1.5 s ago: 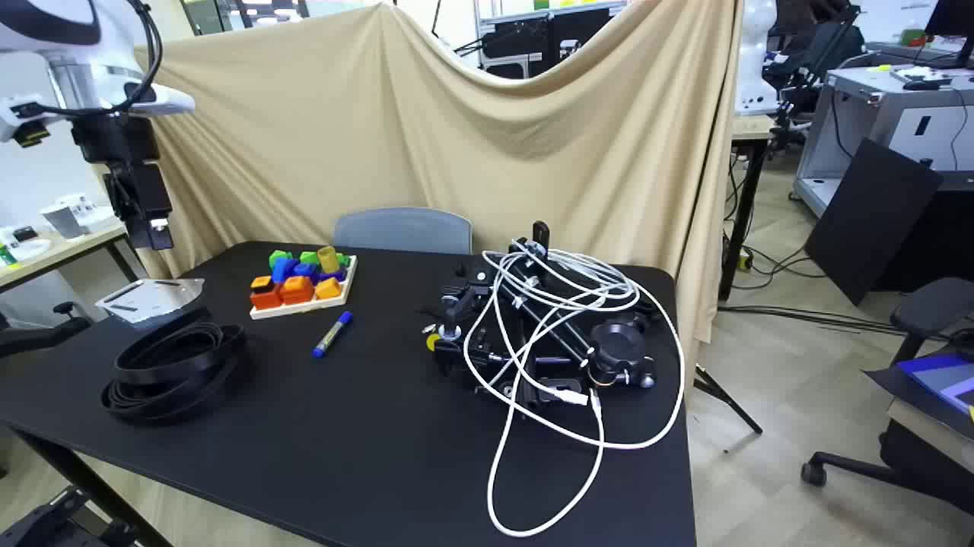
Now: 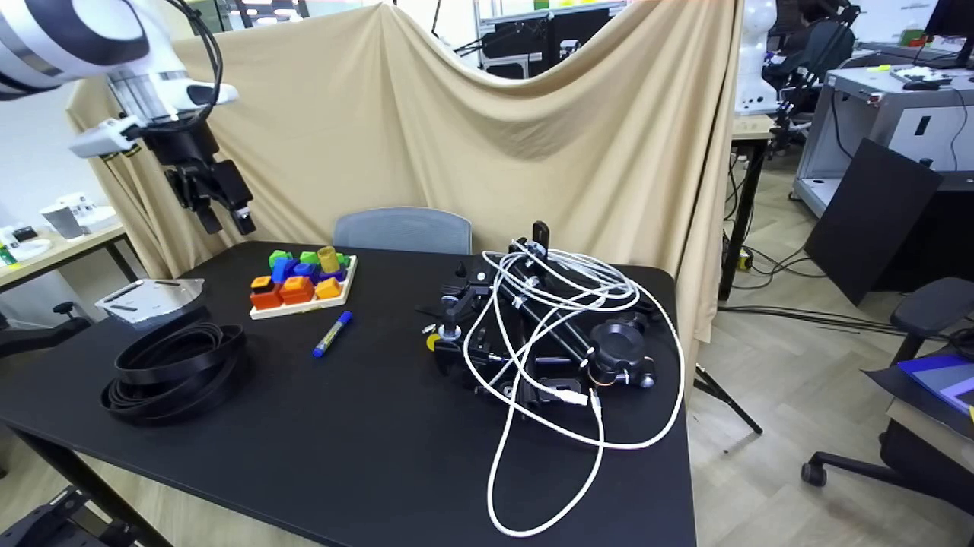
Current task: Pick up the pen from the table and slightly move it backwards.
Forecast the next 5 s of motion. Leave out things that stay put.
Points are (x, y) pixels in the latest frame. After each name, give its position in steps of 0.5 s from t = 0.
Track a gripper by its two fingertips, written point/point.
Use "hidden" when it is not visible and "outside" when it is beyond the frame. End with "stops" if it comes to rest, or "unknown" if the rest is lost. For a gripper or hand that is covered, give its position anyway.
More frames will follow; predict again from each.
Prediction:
blue and yellow marker pen: (332, 334) (332, 334) (332, 334) (332, 334) (332, 334) (332, 334) (332, 334) (331, 334) (318, 330) (302, 353) (302, 366)
black two-finger robot gripper: (215, 232)/(248, 232) (254, 248)/(302, 248) (271, 274)/(323, 275) (287, 295)/(336, 297) (302, 315)/(346, 318) (303, 321)/(348, 324) (316, 329)/(345, 332) (324, 330)/(339, 333) (314, 326)/(326, 329) (297, 346)/(311, 350) (291, 347)/(312, 356)

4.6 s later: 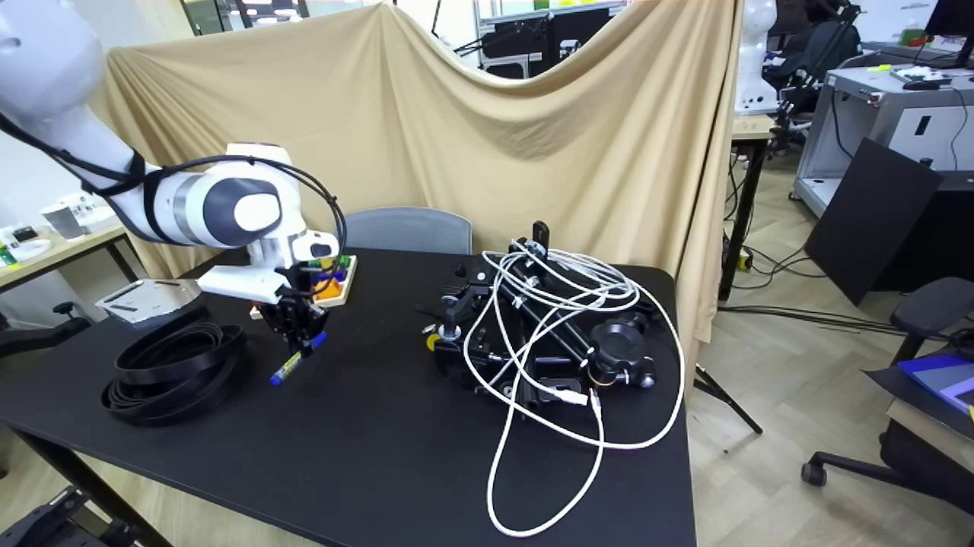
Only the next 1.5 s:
blue and yellow marker pen: (298, 359) (303, 368) (307, 377) (310, 383)

